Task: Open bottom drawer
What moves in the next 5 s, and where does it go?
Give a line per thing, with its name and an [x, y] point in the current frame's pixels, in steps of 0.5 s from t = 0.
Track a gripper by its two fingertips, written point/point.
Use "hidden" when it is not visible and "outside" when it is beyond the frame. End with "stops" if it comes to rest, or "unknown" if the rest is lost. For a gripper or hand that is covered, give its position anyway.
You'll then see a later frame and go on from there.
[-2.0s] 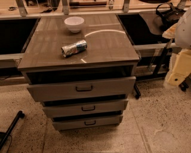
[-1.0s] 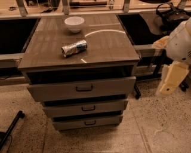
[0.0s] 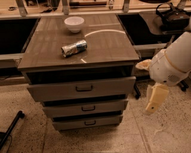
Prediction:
robot gripper with yellow fingers: [136, 66]/[146, 114] [129, 77]/[138, 123] [121, 89]/[129, 133] [114, 98]/[121, 140] [105, 103]/[112, 142] [95, 110]/[99, 145] [92, 112]/[95, 146] [94, 114]/[96, 146] [95, 117]/[97, 148] [96, 119]/[98, 148] [96, 120]/[98, 147]

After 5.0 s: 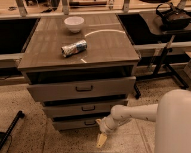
robot gripper with yellow fingers: [96, 120]/[98, 147] [97, 120]/[99, 146] [99, 119]/[101, 145] [100, 118]/[102, 144] [100, 117]/[103, 143] [101, 116]/[105, 141] [102, 114]/[107, 138] [102, 113]/[107, 136] [102, 113]/[106, 136] [102, 113]/[105, 136] [101, 115]/[103, 134]

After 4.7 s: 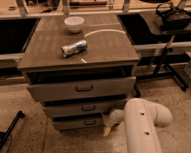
grey bottom drawer with black handle: [88, 122] [88, 123] [88, 127] [89, 130] [89, 130] [89, 130] [89, 130] [89, 130] [89, 130] [89, 130] [89, 133]
robot gripper with yellow fingers: [101, 113]/[105, 136] [101, 116]/[103, 134] [100, 126]/[102, 136] [100, 133]/[101, 138] [99, 133]/[101, 137] [99, 133]/[101, 137] [99, 129]/[102, 141] [99, 125]/[104, 146] [101, 125]/[107, 151] [102, 131]/[105, 150] [103, 137]/[105, 149]

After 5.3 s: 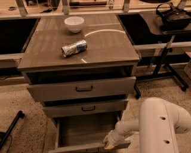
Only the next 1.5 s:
robot gripper with yellow fingers: [104, 142]/[105, 148] [104, 142]/[105, 149] [104, 136]/[108, 151] [104, 129]/[111, 152]

